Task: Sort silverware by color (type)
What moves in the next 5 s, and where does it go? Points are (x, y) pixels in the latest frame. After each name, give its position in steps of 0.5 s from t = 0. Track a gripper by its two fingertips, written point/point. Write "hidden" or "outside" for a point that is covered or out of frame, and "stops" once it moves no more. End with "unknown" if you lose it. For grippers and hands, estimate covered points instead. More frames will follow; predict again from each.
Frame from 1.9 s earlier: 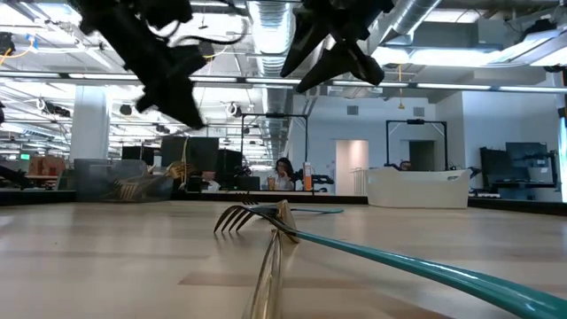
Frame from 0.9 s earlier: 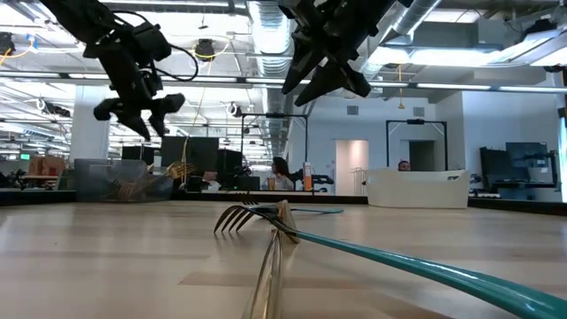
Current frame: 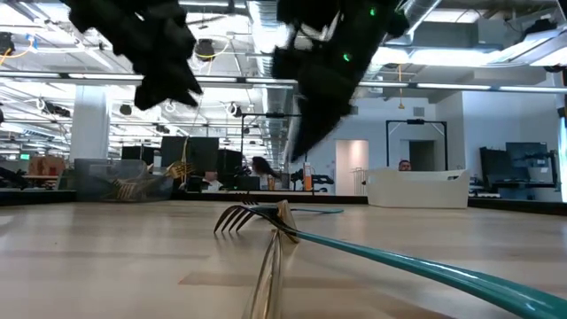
teal-handled fork: (292, 208) (292, 208) (294, 208) (323, 192) (358, 167) hidden hidden hidden hidden hidden hidden
teal-handled fork: (390, 259) (390, 259) (390, 259) (390, 259) (390, 259) (390, 259) (390, 259) (390, 259) (390, 258) (392, 256) (368, 211)
robot's left gripper: (199, 106)/(202, 96) (177, 90)/(182, 82) (175, 101)/(181, 95) (176, 110)/(182, 104) (176, 116)/(184, 112) (176, 118)/(184, 113) (177, 118)/(184, 112) (183, 93)/(187, 83) (159, 63)/(156, 48) (135, 107)/(130, 94) (119, 107)/(113, 95)
robot's right gripper: (299, 154)/(301, 154) (317, 201)/(309, 199) (308, 217)/(300, 212) (336, 216)/(336, 216) (370, 155)/(370, 155) (404, 152)/(404, 152) (387, 148)/(393, 151) (369, 130)/(375, 134) (356, 74)/(372, 98) (301, 188)/(334, 206) (355, 248)/(369, 249)

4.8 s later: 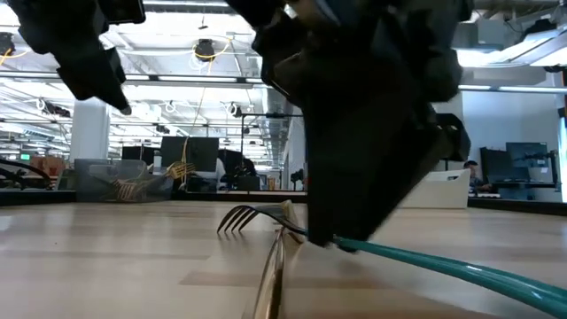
teal-handled fork: (392, 254) (331, 147) (276, 52) (264, 26) (316, 69) (369, 111) (400, 136) hidden hidden hidden hidden
gold fork: (276, 261) (290, 260) (301, 259) stops
robot's left gripper: (125, 103)/(119, 91) (129, 94)/(123, 80) (189, 2)/outside outside (226, 14)/outside (225, 28)/(230, 14) (219, 47)/(226, 37) (223, 46)/(230, 35) (226, 39)/(231, 23) (209, 47)/(211, 32) (193, 64)/(195, 50)
robot's right gripper: (320, 236)/(351, 244) (344, 220)/(348, 220) (269, 48)/(270, 50) outside/(234, 2) (339, 63)/(340, 63) (385, 110)/(385, 110) (413, 155)/(413, 153) (400, 157)/(405, 155) (353, 130)/(361, 137) (339, 98)/(356, 117) (291, 160)/(326, 178)

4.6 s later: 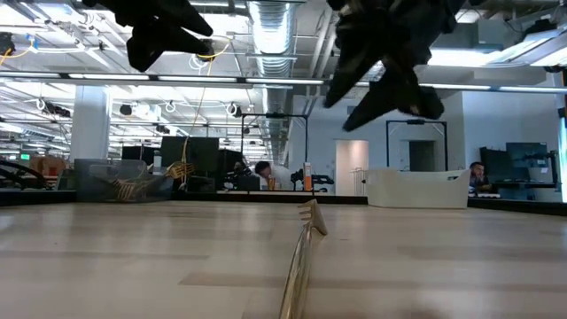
gold fork: (301, 259) (301, 259) (390, 239) hidden hidden (145, 30) (115, 66) (131, 108) (150, 122) (156, 152) (157, 176)
robot's left gripper: (208, 48)/(211, 33) (187, 68)/(188, 54) (162, 54)/(160, 34) (161, 32)/(158, 10) outside outside (119, 20)/(119, 20) (141, 99)/(141, 99) (168, 114)/(168, 114) (159, 130)/(160, 130) (164, 124)/(173, 121)
robot's right gripper: (330, 102)/(349, 125) (298, 177)/(334, 189) (276, 208)/(281, 209) (207, 6)/(208, 8) outside outside outside outside/(272, 0) (279, 34)/(287, 43) (286, 46)/(292, 54) (286, 42)/(291, 53)

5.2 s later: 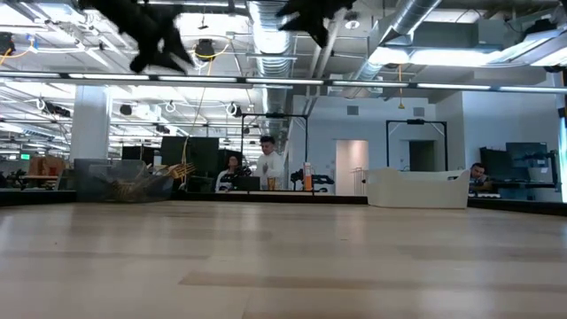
robot's left gripper: (187, 78)/(193, 72) outside outside (154, 6)/(153, 3) (154, 24)/(153, 22) (155, 48)/(155, 47) (131, 22)/(129, 20) (140, 56)/(139, 54) (139, 76)/(137, 75) (140, 69)/(138, 68) (139, 60)/(137, 59)
robot's right gripper: (279, 20)/(282, 33) outside outside outside outside outside (464, 6)/(464, 7) (465, 34)/(464, 35) (469, 34)/(468, 35) (478, 43)/(477, 43) (473, 41)/(472, 42)

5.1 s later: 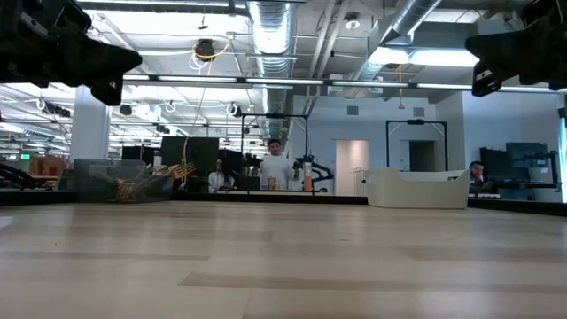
robot's left gripper: (139, 58)/(138, 56) (141, 69)/(139, 67) stops
robot's right gripper: (468, 43)/(467, 43) (465, 55)/(464, 56) (462, 58)/(460, 60) (460, 81)/(458, 82) stops

